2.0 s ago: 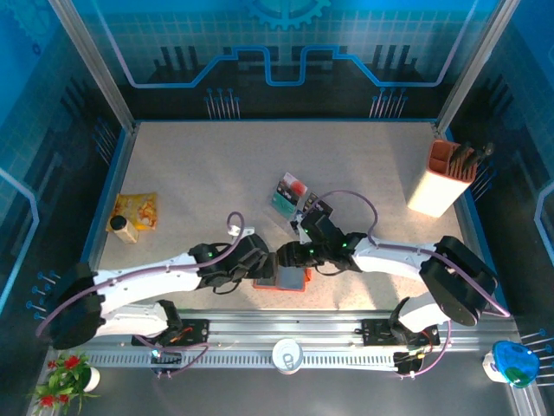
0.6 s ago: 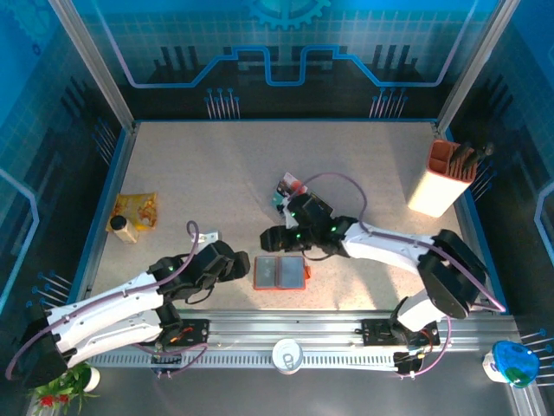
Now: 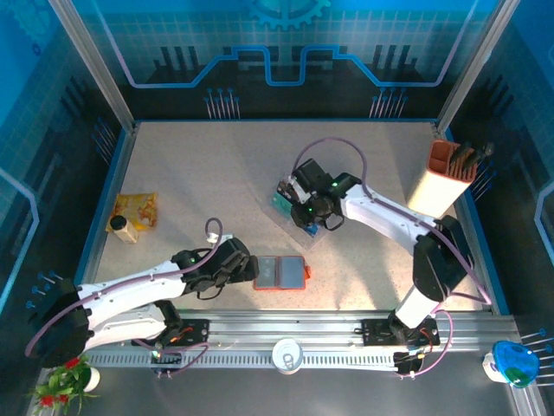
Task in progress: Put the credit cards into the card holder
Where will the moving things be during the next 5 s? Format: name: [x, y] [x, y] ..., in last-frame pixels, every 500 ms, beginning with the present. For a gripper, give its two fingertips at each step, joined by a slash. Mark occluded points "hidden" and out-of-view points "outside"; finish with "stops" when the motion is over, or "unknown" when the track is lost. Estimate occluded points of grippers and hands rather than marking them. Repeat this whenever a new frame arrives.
blue credit card: [306, 224] [306, 224] [306, 224] [306, 223] hidden [291, 257] [285, 258] [283, 260] [283, 262] [283, 264] [283, 267]
robot's left gripper: [221, 270]/[251, 266] [224, 269]/[254, 266] [224, 269]/[254, 266] [223, 269]/[254, 266] [225, 268]/[255, 265] [229, 267]/[260, 266] [231, 270]/[262, 269] [229, 274]/[260, 273] stops
robot's right gripper: [299, 219]/[308, 214] [303, 223]/[310, 217] [305, 222]/[307, 220] [302, 219]/[303, 218] [297, 216]/[298, 215] [298, 256]/[298, 256] [289, 258]/[289, 258] [288, 260]/[289, 260] [289, 261]/[289, 262] [289, 263]/[289, 263] [289, 266]/[290, 266]

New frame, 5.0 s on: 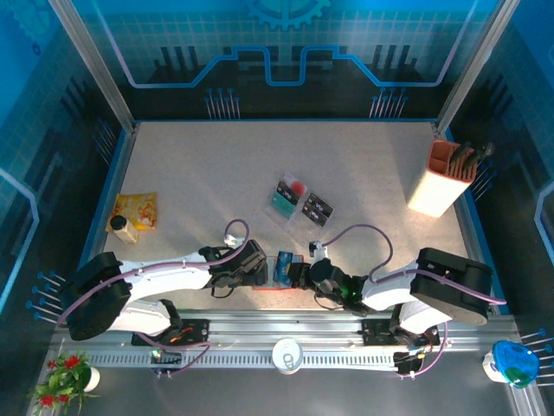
blue credit card: [283, 267] [280, 269] [278, 271] [277, 272] [274, 272] [275, 274] [271, 274] [267, 273] [264, 273] [262, 273] [259, 274]
robot's left gripper: [229, 273]/[260, 273] [229, 273]/[260, 273] [224, 274]/[254, 273] [218, 278]/[249, 277] [218, 278]/[249, 277] [218, 278]/[249, 277] [218, 278]/[249, 277] [218, 277]/[249, 276] [210, 276]/[241, 271] stops
robot's right gripper: [289, 266]/[290, 266] [286, 268]/[286, 268] [285, 271]/[285, 271] [283, 270]/[283, 270] [281, 271]/[281, 271] [282, 273]/[283, 274] [277, 274]/[278, 274] [273, 272]/[283, 271] [275, 266]/[275, 266] [262, 271]/[263, 271] [263, 268]/[263, 267]

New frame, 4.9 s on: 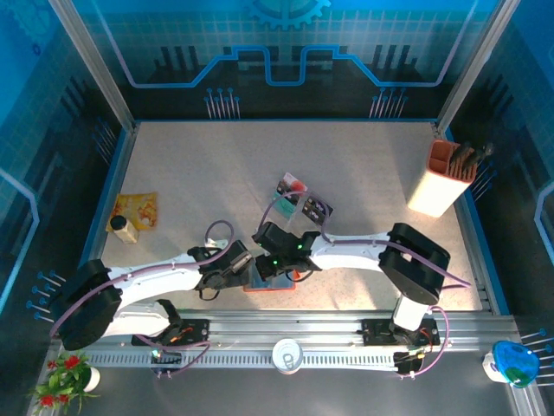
robot's left gripper: [209, 279]/[240, 275] [208, 279]/[239, 275] [208, 279]/[239, 275] [209, 271]/[240, 264] [224, 265]/[255, 260] [236, 270]/[267, 269] [238, 274]/[268, 274] [240, 273]/[266, 274] [240, 274]/[264, 274] [236, 274]/[264, 274] [225, 270]/[256, 270]
robot's right gripper: [262, 269]/[262, 269] [271, 274]/[271, 273] [263, 274]/[264, 273] [274, 256]/[277, 255] [287, 257]/[289, 256] [283, 263]/[284, 263] [278, 262]/[279, 262] [277, 260]/[284, 259] [275, 263]/[283, 262] [273, 263]/[282, 262] [265, 259]/[274, 259]

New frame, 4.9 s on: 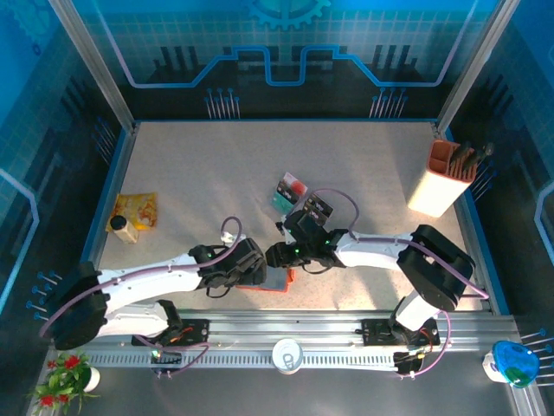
black credit card: [317, 211] [317, 211] [317, 211] [317, 211] hidden [317, 211] [316, 211] [315, 212] [314, 210] [314, 211] [315, 224]
robot's left gripper: [228, 271]/[259, 271] [210, 269]/[242, 267] [203, 266]/[234, 260] [203, 265]/[234, 259] [207, 264]/[238, 258] [213, 267]/[243, 262] [215, 267]/[246, 262] [215, 268]/[245, 263] [215, 269]/[245, 264] [216, 269]/[246, 264] [228, 269]/[258, 267]
robot's right gripper: [268, 260]/[276, 259] [250, 257]/[260, 256] [238, 268]/[248, 267] [238, 269]/[248, 267] [255, 213]/[266, 212] [305, 206]/[315, 201] [314, 211]/[321, 206] [315, 210]/[316, 209] [312, 207]/[312, 207] [310, 199]/[310, 199] [315, 221]/[316, 221]

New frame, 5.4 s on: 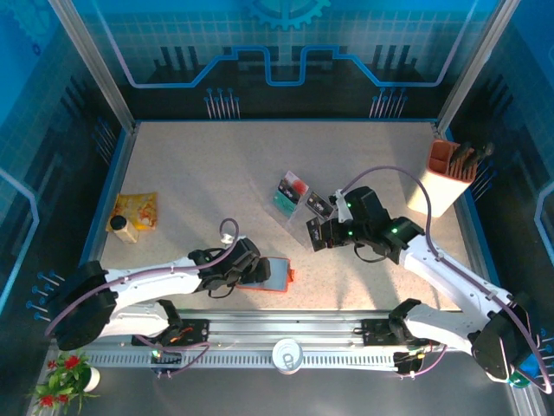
black credit card: [316, 234] [312, 236] [304, 242] [283, 261] [274, 262] stops
robot's left gripper: [234, 271]/[263, 269] [239, 274]/[269, 273] [239, 271]/[268, 268] [221, 276]/[252, 272] [217, 280]/[248, 277] stops
robot's right gripper: [322, 231]/[322, 231] [320, 233]/[320, 233] [312, 239]/[313, 239] [291, 259]/[291, 259] [280, 260]/[281, 260] [279, 261]/[279, 261] [283, 264]/[284, 264] [282, 265]/[283, 265] [282, 261]/[282, 261] stops

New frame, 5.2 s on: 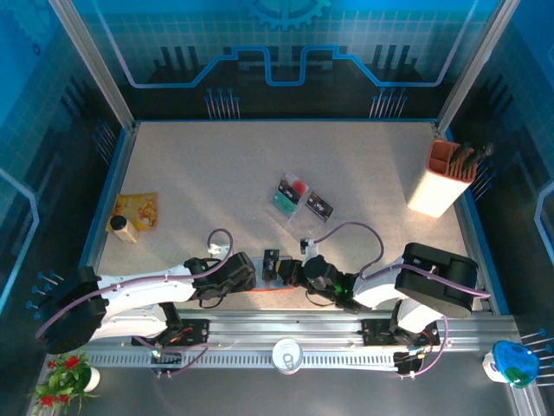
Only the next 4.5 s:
black credit card: [271, 264] [271, 270] [270, 271] [273, 273] [269, 274] [265, 276] [263, 277] [259, 278] [248, 278] [247, 278]
robot's left gripper: [216, 280]/[247, 277] [216, 280]/[247, 277] [216, 280]/[247, 277] [216, 280]/[247, 277] [216, 280]/[247, 277] [216, 280]/[246, 276] [195, 286]/[226, 277] stops
robot's right gripper: [279, 263]/[279, 263] [280, 268]/[280, 268] [279, 271]/[279, 271] [282, 273]/[283, 273] [279, 275]/[280, 275] [273, 276]/[274, 276] [273, 276]/[273, 277] [269, 276]/[270, 276] [257, 276]/[258, 276] [262, 276]/[263, 276]

